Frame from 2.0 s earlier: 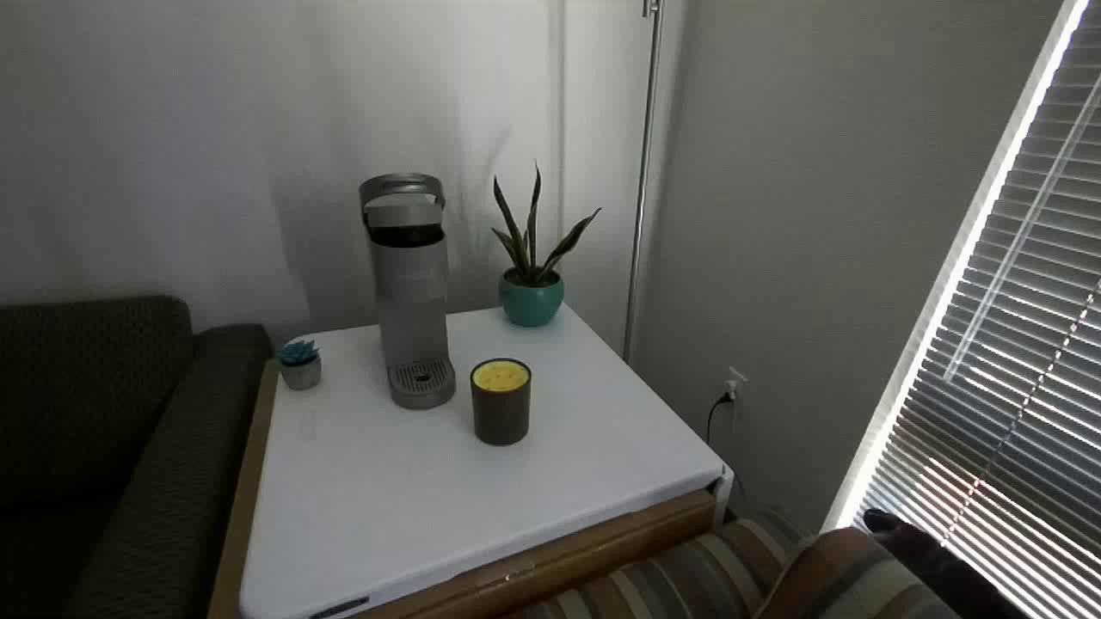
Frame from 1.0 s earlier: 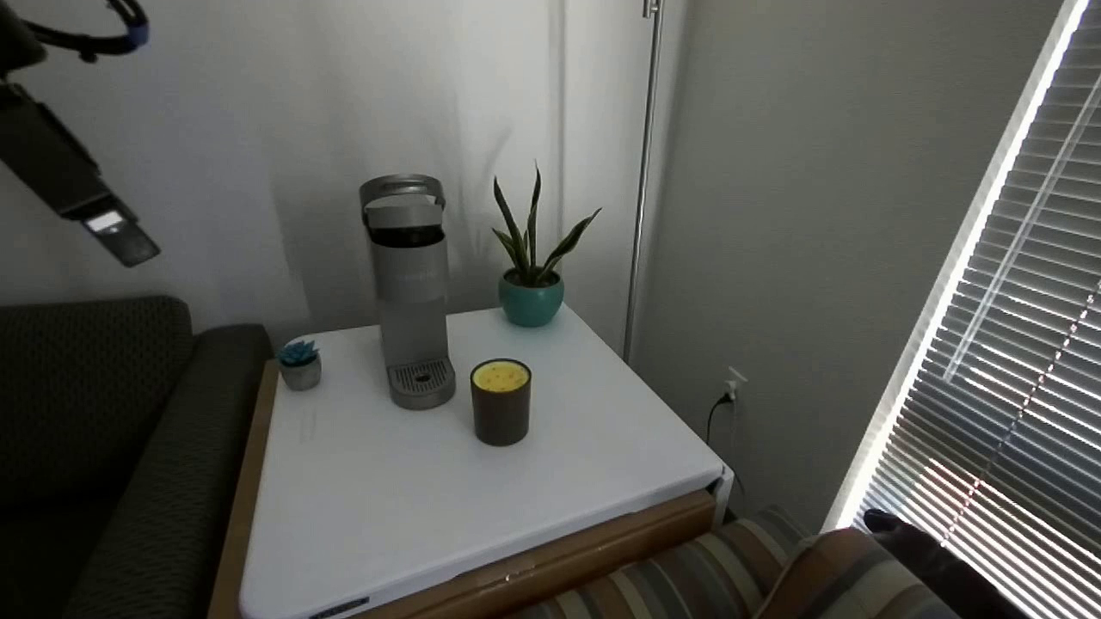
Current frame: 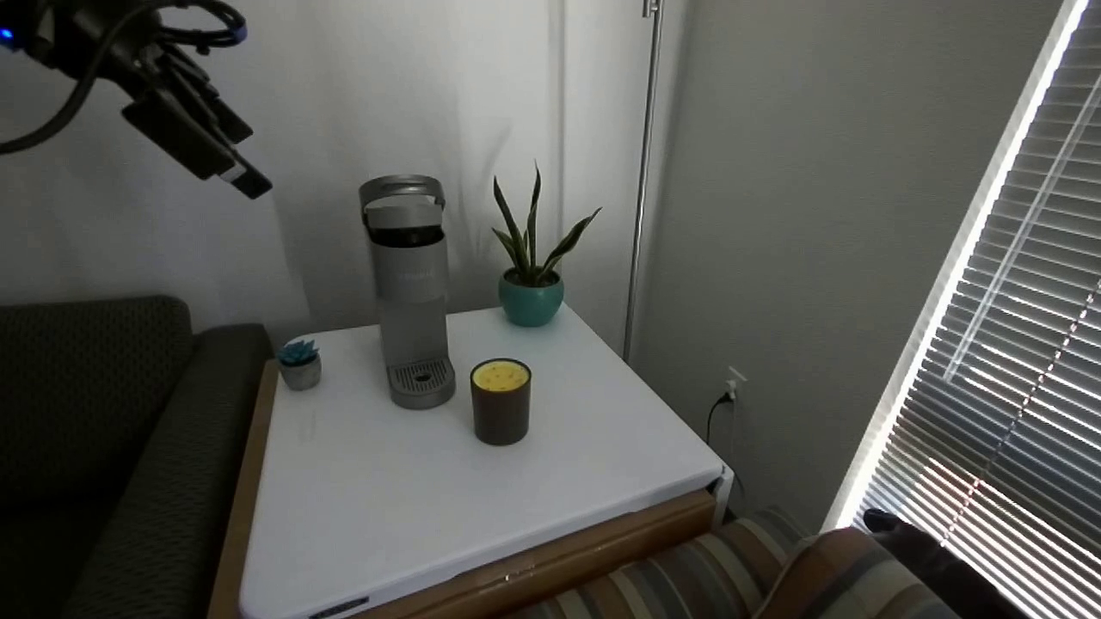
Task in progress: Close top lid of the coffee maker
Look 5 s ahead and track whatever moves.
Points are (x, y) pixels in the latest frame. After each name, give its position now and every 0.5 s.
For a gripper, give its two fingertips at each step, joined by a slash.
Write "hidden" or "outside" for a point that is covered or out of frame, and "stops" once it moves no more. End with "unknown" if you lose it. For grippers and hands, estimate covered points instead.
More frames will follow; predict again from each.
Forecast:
black robot gripper: (263, 191)/(244, 134) (294, 181)/(276, 115) (286, 156)/(265, 91) (235, 98)/(217, 30) (211, 74)/(189, 6) (228, 97)/(215, 21) (285, 102)/(269, 29) (333, 122)/(318, 54) (353, 156)/(351, 98) (366, 179)/(377, 137) (365, 180)/(387, 162)

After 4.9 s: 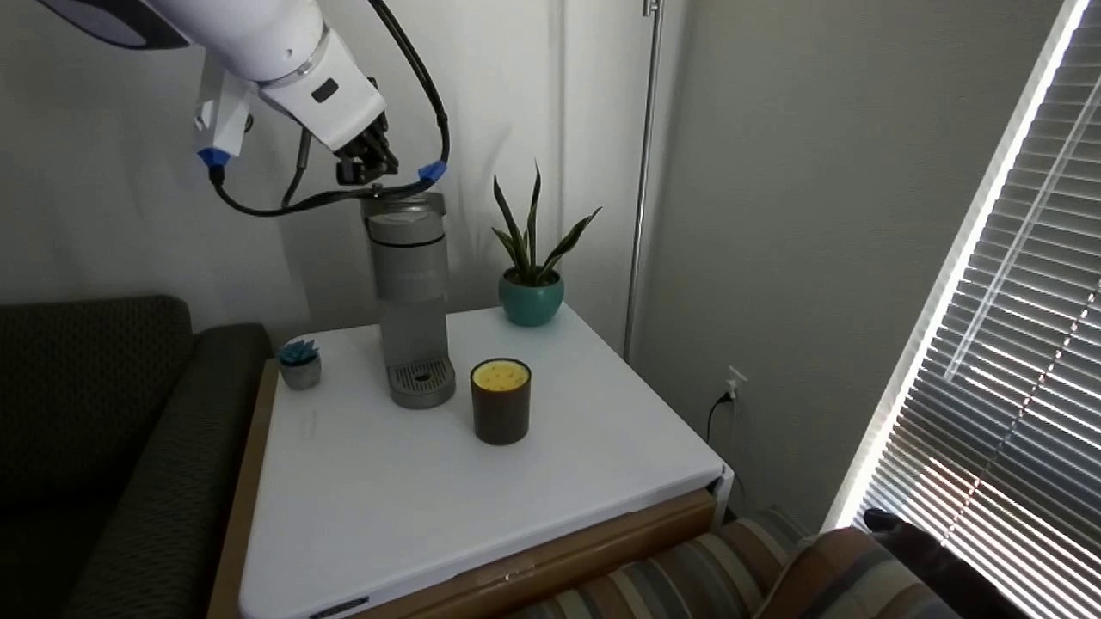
black robot gripper: (365, 179)/(387, 162) (364, 184)/(388, 165) (364, 191)/(387, 170) (367, 200)/(384, 177) (370, 210)/(380, 184) (375, 223)/(379, 197) (357, 229)/(364, 203) (328, 198)/(341, 172) (349, 156)/(368, 127) (364, 168)/(382, 136) (378, 179)/(395, 146)

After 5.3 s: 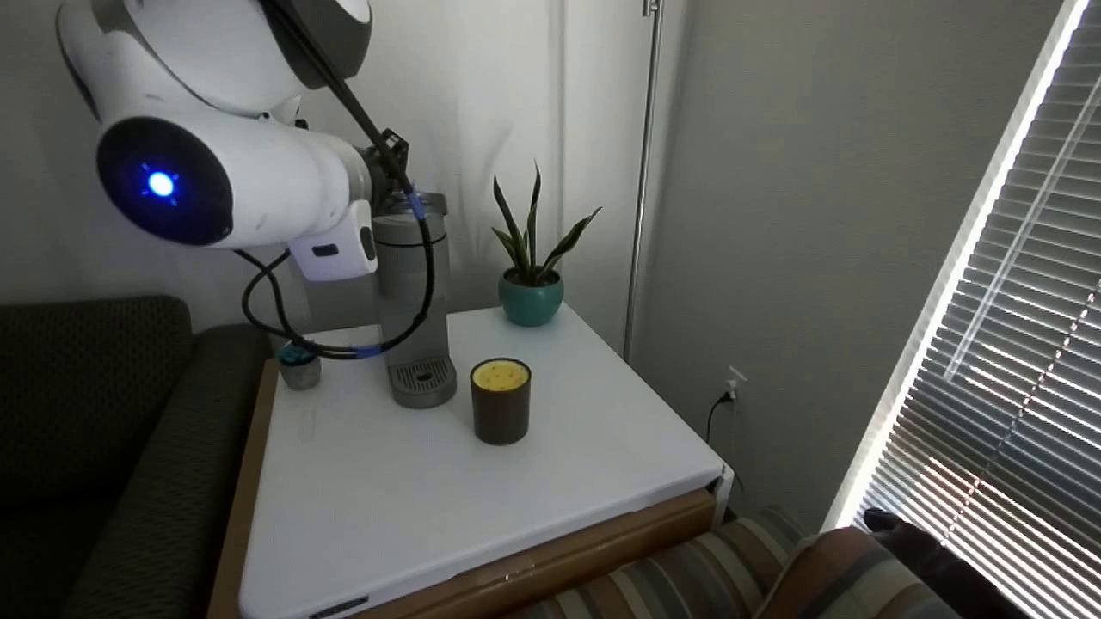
black robot gripper: (385, 186)/(403, 151) (385, 195)/(404, 159) (385, 203)/(406, 167) (381, 214)/(403, 179) (375, 232)/(399, 199) (366, 230)/(390, 197) (335, 213)/(359, 180) (286, 191)/(309, 156) (279, 174)/(297, 139) (336, 167)/(343, 134) (393, 160)/(389, 129)

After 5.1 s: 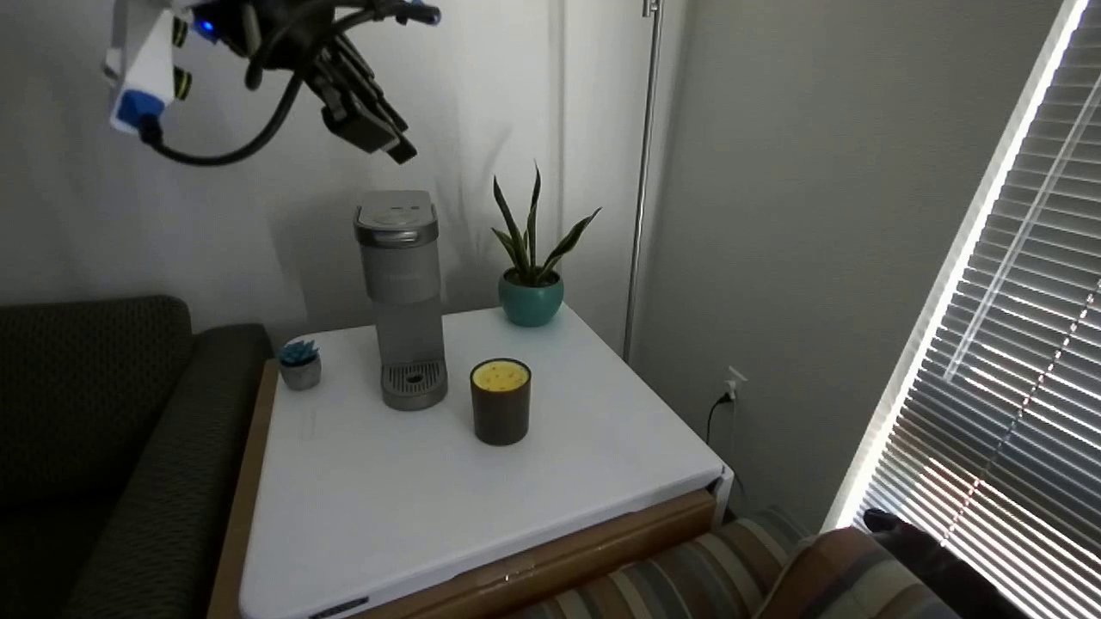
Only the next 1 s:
black robot gripper: (408, 158)/(401, 127) (355, 84)/(347, 68) (301, 10)/(293, 8)

